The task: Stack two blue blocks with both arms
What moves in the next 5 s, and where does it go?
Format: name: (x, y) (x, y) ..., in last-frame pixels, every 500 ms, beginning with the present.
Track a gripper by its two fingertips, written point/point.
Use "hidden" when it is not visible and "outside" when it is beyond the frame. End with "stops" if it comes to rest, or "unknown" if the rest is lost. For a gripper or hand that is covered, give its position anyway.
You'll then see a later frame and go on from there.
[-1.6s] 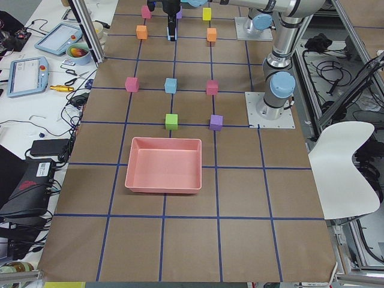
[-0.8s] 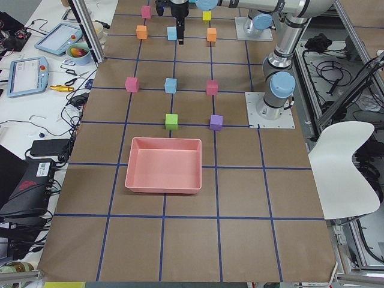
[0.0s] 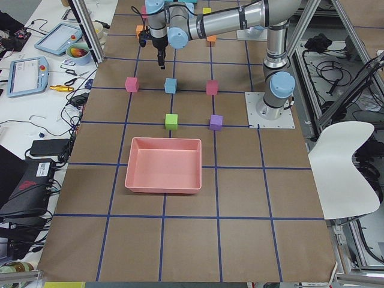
light blue block: (171, 86) (171, 86) (171, 86) (171, 86) (171, 85) (169, 83) (168, 80) (166, 79) (165, 79) (164, 78) (162, 73)
light blue block: hidden hidden (172, 34) (172, 34) (171, 34) (164, 37) (157, 40) (156, 45) (156, 50) (157, 56) (157, 58)
right gripper: (163, 69)/(161, 64) (166, 80)/(165, 74) (169, 89)/(169, 83) (169, 90)/(169, 83) (170, 89)/(170, 84) (168, 87)/(168, 81) (167, 84)/(167, 79) (166, 83)/(166, 78) (165, 82)/(165, 77) (163, 82)/(163, 76) (161, 76)/(161, 71)
left gripper: outside outside (168, 28)/(168, 23) (170, 32)/(170, 28) (170, 37)/(170, 32) (163, 40)/(164, 35) (156, 42)/(157, 38) (155, 48)/(156, 43) (156, 53)/(156, 48) (156, 59)/(157, 54) (156, 58)/(157, 53)

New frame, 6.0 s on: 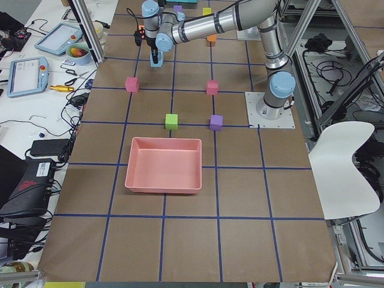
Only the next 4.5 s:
light blue block: (156, 59) (153, 51) (154, 50) stops
right gripper: (155, 63)/(155, 58) (152, 54)/(153, 49) (154, 53)/(154, 48) (155, 53)/(156, 48) (156, 53)/(156, 48) (156, 53)/(156, 47) (154, 51)/(153, 45) (150, 51)/(148, 45) (154, 50)/(152, 45) (170, 49)/(169, 44)
left gripper: (155, 52)/(155, 46) (152, 36)/(152, 31) outside outside outside outside outside outside outside outside

